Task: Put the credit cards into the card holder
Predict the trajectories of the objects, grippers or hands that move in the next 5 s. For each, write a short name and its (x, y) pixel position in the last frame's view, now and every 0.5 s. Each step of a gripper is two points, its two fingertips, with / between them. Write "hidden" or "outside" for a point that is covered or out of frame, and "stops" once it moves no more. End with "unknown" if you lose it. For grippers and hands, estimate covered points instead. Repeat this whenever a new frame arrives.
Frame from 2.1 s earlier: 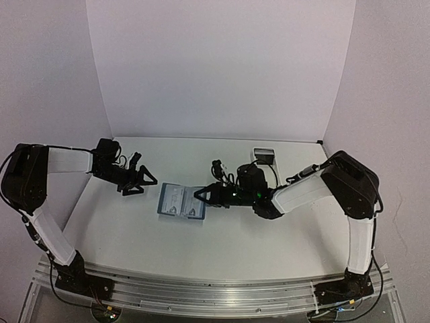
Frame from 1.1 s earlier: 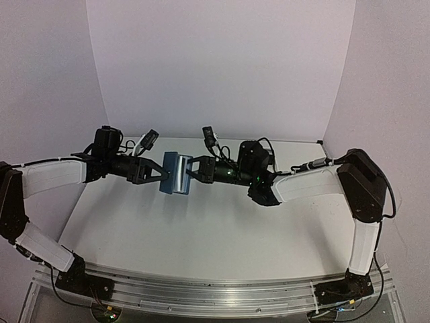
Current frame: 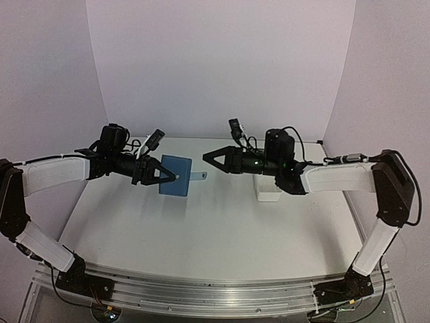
blue card holder: (175, 176) (172, 172) (178, 182) (182, 195) (181, 213) (180, 224) (180, 224) (181, 223) (182, 223) stops
robot's left gripper: (175, 177)/(174, 177) (172, 172)/(171, 174) (175, 181)/(174, 182) (183, 198)/(182, 198) (178, 226)/(180, 224) (177, 226)/(181, 223) (176, 225)/(177, 224) (178, 225)/(179, 224) (180, 225)/(181, 224) (181, 222)/(182, 221) (182, 221)/(183, 220)
robot's right gripper: (203, 158)/(208, 159) (207, 179)/(212, 178) (191, 177)/(194, 175) (203, 191)/(205, 192) (203, 210)/(209, 215) (202, 219)/(207, 222) (196, 221)/(200, 225) (191, 221)/(195, 224) (191, 220)/(194, 223) stops

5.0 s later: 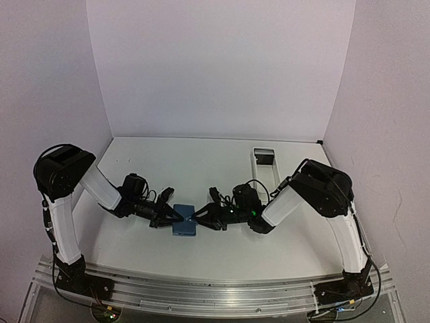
blue card holder: (184, 220) (181, 211) (183, 206) (183, 199) (185, 194) (186, 189) (188, 187) stops
robot's left gripper: (182, 221)/(183, 220) (179, 211)/(179, 210) (181, 208)/(181, 207) (180, 201)/(180, 200) (182, 198)/(182, 197) (183, 190)/(183, 189) (186, 185)/(185, 184) (186, 184)/(185, 183) (188, 184)/(187, 183) (188, 187)/(187, 187) (187, 187)/(187, 186)
robot's right gripper: (192, 217)/(196, 221) (194, 214)/(199, 220) (191, 207)/(193, 213) (194, 204)/(196, 212) (204, 194)/(204, 201) (209, 194)/(208, 199) (209, 183)/(208, 185) (199, 183)/(198, 184) (193, 184)/(192, 185) (190, 184)/(190, 186) (189, 184)/(189, 186)

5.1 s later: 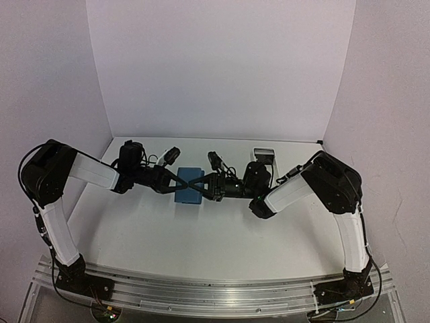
blue card holder: (189, 186) (190, 188) (190, 196) (192, 209) (193, 206) (194, 207) (196, 217) stops
robot's left gripper: (188, 187)/(187, 187) (188, 188)/(187, 187) (189, 200)/(189, 200) (190, 210)/(190, 209) (190, 207)/(190, 206) (178, 191)/(179, 191) (198, 221)/(200, 221) (202, 217)/(203, 217) (200, 220)/(200, 220) (201, 220)/(201, 220) (195, 215)/(195, 215)
robot's right gripper: (189, 184)/(189, 186) (189, 185)/(189, 186) (191, 192)/(192, 196) (189, 185)/(190, 190) (191, 193)/(191, 193) (193, 194)/(194, 195) (196, 205)/(196, 206) stops

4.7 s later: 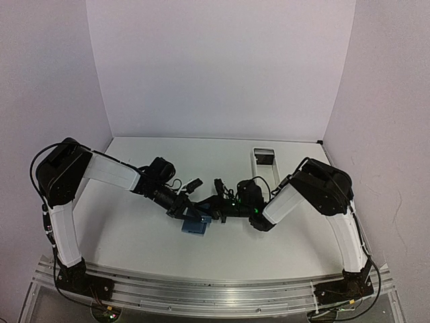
robot's left gripper: (200, 219)/(200, 219) (194, 216)/(194, 216) (194, 220)/(195, 220) (196, 216)/(196, 216) (195, 214)/(195, 214) (192, 217)/(192, 217) stops
robot's right gripper: (195, 206)/(195, 207) (195, 207)/(196, 208) (192, 206)/(197, 211) (200, 203)/(213, 207) (202, 213)/(214, 215) (195, 210)/(208, 212) (192, 214)/(203, 216) (192, 216)/(201, 216) (193, 216)/(200, 216) (194, 218)/(200, 217) (199, 217)/(212, 216)

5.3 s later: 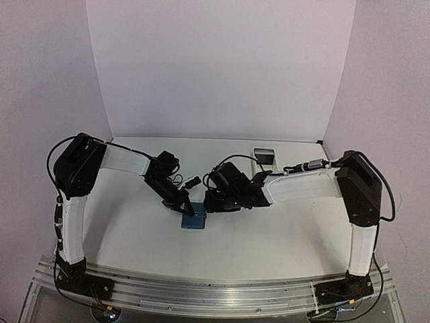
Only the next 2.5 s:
blue card holder: (194, 215) (194, 214) (191, 207) stops
robot's left gripper: (192, 215)/(192, 215) (192, 214)/(194, 215) (189, 206)/(196, 207) (187, 197)/(197, 196) (152, 195)/(164, 191) (92, 184)/(114, 183)
robot's right gripper: (204, 204)/(217, 204) (212, 202)/(227, 201) (213, 200)/(228, 200) (213, 194)/(228, 194) (244, 176)/(262, 178) (321, 178)/(345, 184)

